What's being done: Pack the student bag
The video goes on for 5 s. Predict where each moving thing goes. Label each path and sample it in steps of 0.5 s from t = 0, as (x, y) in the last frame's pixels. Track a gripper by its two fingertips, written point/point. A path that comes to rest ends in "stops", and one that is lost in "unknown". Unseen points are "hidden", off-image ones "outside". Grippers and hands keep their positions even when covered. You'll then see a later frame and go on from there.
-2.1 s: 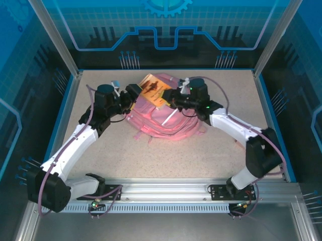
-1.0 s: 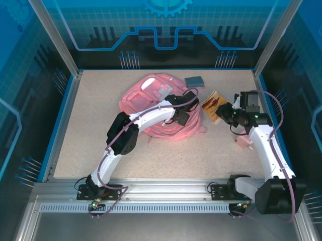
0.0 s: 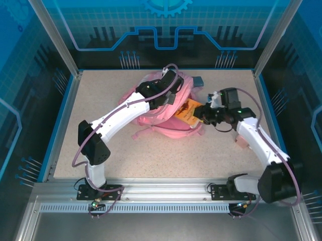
pink backpack: (161, 104) (163, 107) (162, 107) (158, 108) (155, 108) (154, 108) (154, 108) (154, 108) (154, 108) (151, 109) (149, 109)
robot's left gripper: (164, 91)/(165, 91) (159, 91)/(159, 91) (155, 92)/(156, 92) (163, 100)/(165, 100) (146, 118)/(159, 118) (142, 141)/(151, 142) (146, 141)/(153, 142) (148, 139)/(150, 139) (147, 140)/(147, 140) (152, 143)/(152, 143) (167, 145)/(167, 145)
robot's right gripper: (192, 115)/(194, 116) (167, 107)/(169, 109) (162, 106)/(168, 112) (195, 114)/(202, 121) (183, 111)/(194, 117) (172, 116)/(183, 120) (170, 117)/(182, 121) (170, 120)/(182, 124) (176, 123)/(188, 127) (170, 128)/(178, 132) (166, 129)/(173, 133)

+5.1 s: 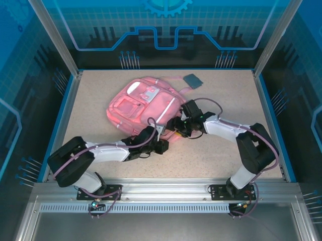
pink backpack: (149, 109) (149, 109) (149, 109) (149, 109) (149, 109) (148, 109) (147, 109) (139, 110) (134, 110) stops
robot's left gripper: (166, 144)/(168, 144) (143, 133)/(154, 131) (131, 135)/(145, 129) (131, 138)/(144, 129) (136, 146)/(144, 136) (142, 138)/(144, 135) (141, 138)/(141, 138) (120, 136)/(126, 130) (105, 139)/(115, 128) (114, 140)/(120, 130) (119, 136)/(120, 134)
robot's right gripper: (168, 129)/(175, 133) (174, 134)/(184, 134) (162, 146)/(169, 144) (164, 144)/(167, 143) (164, 144)/(165, 144) (160, 144)/(160, 144) (184, 132)/(185, 132) (162, 136)/(163, 136) (127, 138)/(127, 138) (128, 141)/(128, 140) (132, 141)/(132, 141)

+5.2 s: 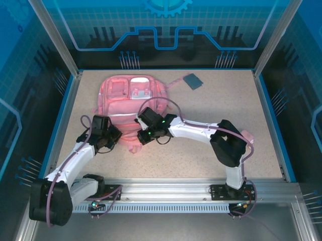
pink backpack: (132, 109) (131, 110) (128, 111) (126, 111) (125, 111) (124, 111) (133, 114) (146, 116) stops
robot's left gripper: (119, 135)/(119, 135) (115, 134)/(115, 134) (107, 140)/(114, 131) (114, 141)/(119, 133) (116, 140)/(116, 140) (116, 140)/(116, 139) (112, 139)/(120, 129) (113, 133)/(122, 123) (116, 131)/(128, 123) (143, 122)/(156, 127) (151, 123)/(160, 132)
robot's right gripper: (141, 139)/(141, 139) (162, 125)/(162, 125) (143, 132)/(144, 132) (139, 135)/(139, 134) (148, 130)/(148, 130) (157, 116)/(157, 116) (163, 117)/(163, 117) (180, 114)/(189, 114) (164, 116)/(175, 116) (176, 112)/(190, 114) (178, 112)/(192, 114)

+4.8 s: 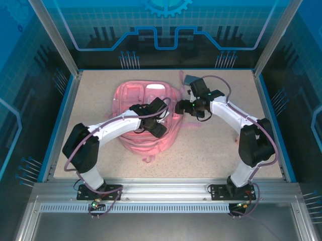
pink backpack: (146, 116) (145, 115) (143, 120) stops
robot's left gripper: (150, 124)/(160, 132) (154, 126)/(157, 129) (145, 122)/(146, 123) stops
robot's right gripper: (178, 112)/(192, 114) (178, 112)/(192, 114) (169, 109)/(180, 111) (157, 113)/(166, 115) (161, 114)/(166, 115) (164, 114)/(166, 114) (164, 118)/(167, 119) (163, 114)/(168, 115) (162, 113)/(170, 114) (159, 114)/(167, 114) (161, 115)/(169, 115)

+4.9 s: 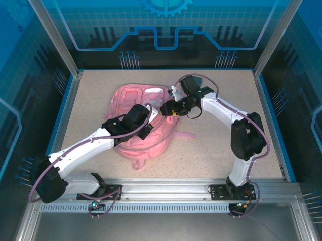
pink backpack: (143, 120) (143, 120) (142, 120) (140, 120) (138, 120) (136, 120) (136, 120) (136, 120) (137, 120) (138, 120) (141, 117)
robot's left gripper: (146, 123)/(147, 123) (147, 123)/(147, 123) (146, 123)/(147, 124) (138, 123)/(138, 123) (135, 123)/(136, 123) (135, 123)/(136, 124) (135, 123)/(136, 124) (136, 124)/(136, 124) (136, 124)/(137, 124) (144, 124)/(144, 124) (142, 121)/(151, 126)
robot's right gripper: (161, 115)/(169, 115) (163, 117)/(168, 117) (163, 114)/(171, 115) (158, 115)/(164, 115) (156, 115)/(159, 114) (156, 117)/(159, 116) (158, 121)/(160, 120) (155, 125)/(157, 123) (157, 125)/(157, 125) (153, 137)/(153, 137) (172, 115)/(172, 115)

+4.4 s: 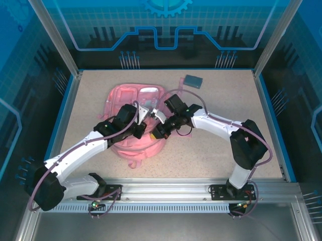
pink backpack: (137, 120) (140, 118) (143, 115) (145, 112) (145, 112) (145, 113) (144, 113) (143, 113) (142, 113) stops
robot's left gripper: (143, 124)/(143, 124) (141, 120)/(150, 125) (148, 124)/(155, 129) (146, 121)/(153, 126) (146, 122)/(153, 127) (149, 121)/(150, 121) (150, 119)/(150, 119) (149, 119)/(149, 119) (139, 118)/(148, 118) (142, 133)/(149, 132) (143, 133)/(146, 132)
robot's right gripper: (152, 137)/(152, 136) (170, 118)/(170, 118) (173, 115)/(173, 115) (173, 115)/(173, 115) (173, 115)/(173, 115) (167, 125)/(167, 125) (164, 126)/(169, 126) (164, 111)/(171, 115) (157, 111)/(159, 113) (152, 112)/(153, 113) (152, 113)/(152, 113)

